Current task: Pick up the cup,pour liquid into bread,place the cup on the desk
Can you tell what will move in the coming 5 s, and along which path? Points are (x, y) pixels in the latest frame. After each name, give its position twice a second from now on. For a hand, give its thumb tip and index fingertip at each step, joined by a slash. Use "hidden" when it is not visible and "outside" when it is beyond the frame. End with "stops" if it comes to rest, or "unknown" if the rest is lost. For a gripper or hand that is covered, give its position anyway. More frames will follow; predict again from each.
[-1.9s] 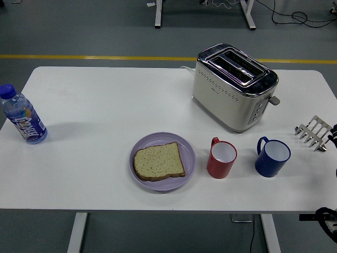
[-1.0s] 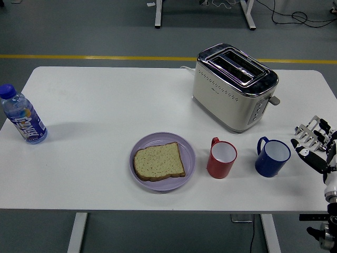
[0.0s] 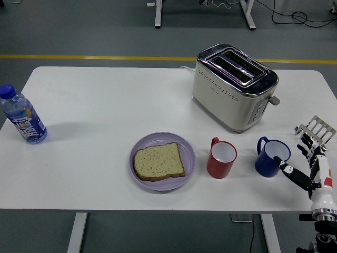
right robot hand: (275, 158)/(304, 134) (272, 158)/(301, 135) (268, 159)/(297, 136) (264, 160)/(292, 137) (260, 159)/(288, 136) (258, 159)/(286, 135) (258, 159)/(287, 136) (259, 159)/(287, 136) (259, 158)/(285, 136) (259, 158)/(280, 139) (260, 157)/(279, 140)

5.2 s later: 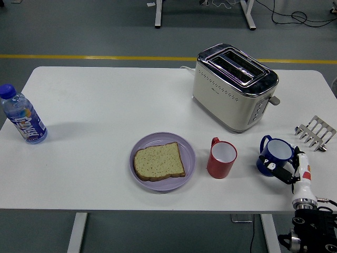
blue mug: (275, 157) (277, 155) (280, 150) (281, 143) (277, 132) (266, 119) (247, 114) (226, 108) (207, 105) (192, 105) (181, 106)
right robot hand: (260, 157)/(280, 141) (263, 154)/(283, 140) (266, 149)/(288, 136) (266, 143)/(289, 129) (261, 133)/(284, 117) (249, 122)/(272, 101) (231, 119)/(252, 94) (211, 116)/(229, 89) (193, 118)/(207, 88) (182, 120)/(189, 89) (176, 123)/(174, 92)

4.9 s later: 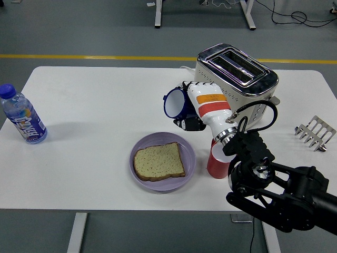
blue mug: (182, 104) (181, 115) (181, 121) (180, 119) (182, 115) (199, 105) (233, 108) (269, 106) (287, 120) (285, 129) (280, 137)
right robot hand: (175, 121)/(175, 90) (179, 131)/(170, 102) (182, 137)/(167, 109) (181, 134)/(166, 106) (178, 131)/(172, 101) (187, 120)/(198, 86) (218, 111)/(240, 86) (253, 108)/(278, 87) (272, 123)/(298, 104) (269, 132)/(294, 113) (265, 140)/(289, 122)

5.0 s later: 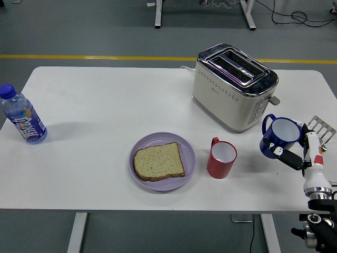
blue mug: (280, 137) (278, 143) (278, 147) (276, 150) (275, 152) (275, 155) (276, 157) stops
right robot hand: (265, 140)/(289, 122) (262, 146)/(285, 127) (263, 149)/(285, 132) (261, 152)/(283, 135) (260, 154)/(281, 137) (261, 156)/(282, 140) (261, 157)/(283, 142) (261, 159)/(282, 143) stops

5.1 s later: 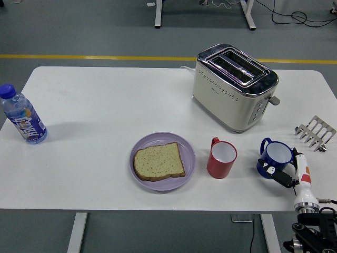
right robot hand: (260, 160)/(281, 144) (259, 160)/(280, 143) (259, 161)/(282, 140) (258, 162)/(287, 137) (259, 161)/(290, 134) (258, 156)/(289, 127) (256, 152)/(287, 120) (259, 136)/(293, 99) (282, 118)/(326, 86) (311, 113)/(334, 101) (326, 125)/(333, 112)

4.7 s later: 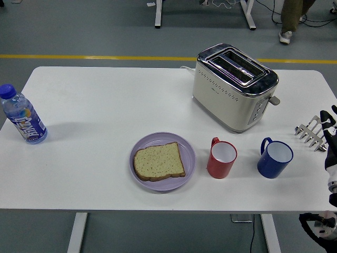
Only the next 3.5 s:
right robot hand: (322, 112)/(333, 106) (329, 134)/(332, 116) (326, 135)/(330, 119) (325, 135)/(328, 117) (324, 135)/(325, 116) (321, 138)/(322, 118) (324, 138)/(326, 119) (325, 137)/(327, 118)

